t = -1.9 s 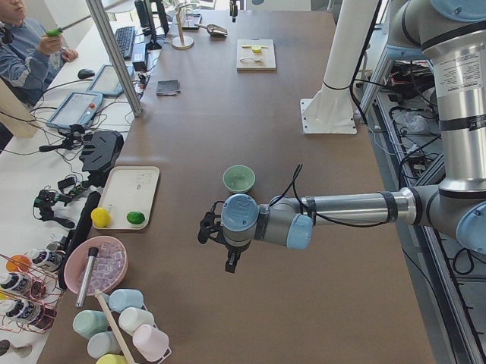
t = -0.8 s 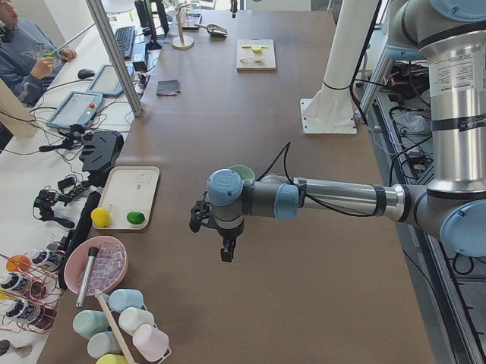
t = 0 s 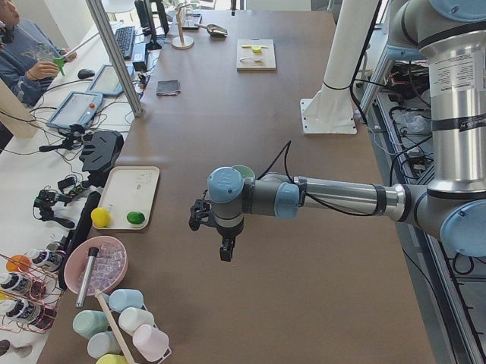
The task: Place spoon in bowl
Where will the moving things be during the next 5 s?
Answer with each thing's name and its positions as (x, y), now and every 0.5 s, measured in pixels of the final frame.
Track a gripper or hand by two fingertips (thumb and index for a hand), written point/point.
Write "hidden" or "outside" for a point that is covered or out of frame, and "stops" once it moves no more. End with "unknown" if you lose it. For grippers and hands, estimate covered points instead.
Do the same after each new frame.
green bowl: (238, 179) hidden hidden hidden (238, 179) (238, 179) (237, 177) (236, 174) (229, 148) (230, 129) (235, 116)
left gripper: (226, 261)/(226, 258) (220, 253)/(221, 250) (214, 244)/(215, 240) (210, 222)/(212, 218) (207, 199)/(208, 195) (214, 196)/(215, 192) (219, 192)/(220, 189) (222, 187)/(223, 185) (221, 160)/(222, 158) (225, 141)/(226, 139) (232, 128)/(234, 125)
right gripper: (232, 17)/(232, 15) (234, 16)/(234, 15) (235, 16)/(235, 15) (235, 21)/(235, 20) (235, 27)/(236, 25) (236, 36)/(236, 34) (236, 39)/(236, 38) (237, 41)/(237, 40) (239, 47)/(239, 46) (242, 53)/(242, 51) (245, 58)/(245, 56)
hand on the left: (55, 64)/(59, 68) (30, 43)/(30, 42) (8, 24)/(2, 18) stops

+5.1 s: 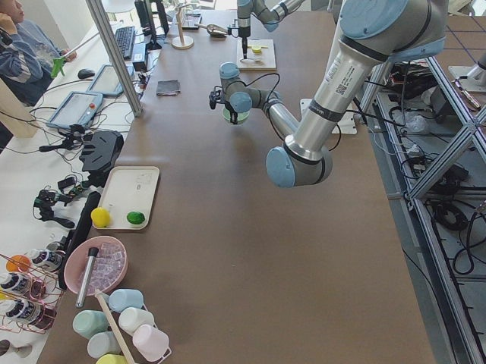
white spoon: (251, 59) (251, 59) (251, 59) (251, 62) (249, 72) (247, 82) (245, 91) (243, 100) (239, 106) (235, 111) (235, 111)
left gripper: (234, 124)/(235, 122) (236, 124)/(237, 122) (237, 124)/(238, 122) (237, 129)/(237, 126) (232, 149)/(233, 146) (228, 169)/(228, 166) (225, 179)/(226, 176) (224, 185)/(224, 182) (223, 186)/(224, 183) (219, 192)/(219, 189) (209, 207)/(210, 203)
right gripper: (245, 59)/(245, 57) (246, 59)/(246, 57) (246, 60)/(246, 58) (246, 62)/(246, 61) (243, 72)/(243, 71) (239, 82)/(240, 81) (237, 91)/(238, 90) (235, 99)/(236, 98) (231, 98)/(232, 96) (229, 84)/(229, 82) (229, 58)/(229, 56)

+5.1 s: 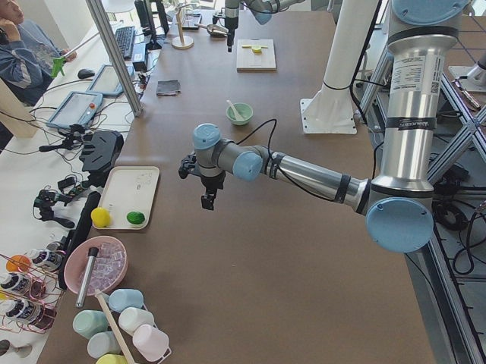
left gripper: (207, 210)/(208, 206) (210, 238)/(210, 233) (213, 259)/(213, 254) (216, 276)/(217, 272) (218, 285)/(219, 281) (217, 283)/(218, 279) (216, 281)/(217, 277) (217, 280)/(218, 276) (219, 281)/(220, 277) stops
right gripper: (229, 52)/(229, 50) (232, 31)/(232, 29) (234, 21)/(234, 20) (236, 18)/(236, 17) (238, 16)/(238, 15) (239, 15)/(239, 13) stops
hand on the left: (11, 25)/(3, 20) (9, 25)/(2, 20) (19, 34)/(16, 32) (36, 48)/(38, 49) (47, 58)/(52, 61) (49, 60)/(54, 63) (51, 63)/(56, 66) (52, 63)/(56, 66) (52, 63)/(56, 66) (53, 64)/(57, 67) (55, 67)/(60, 71)

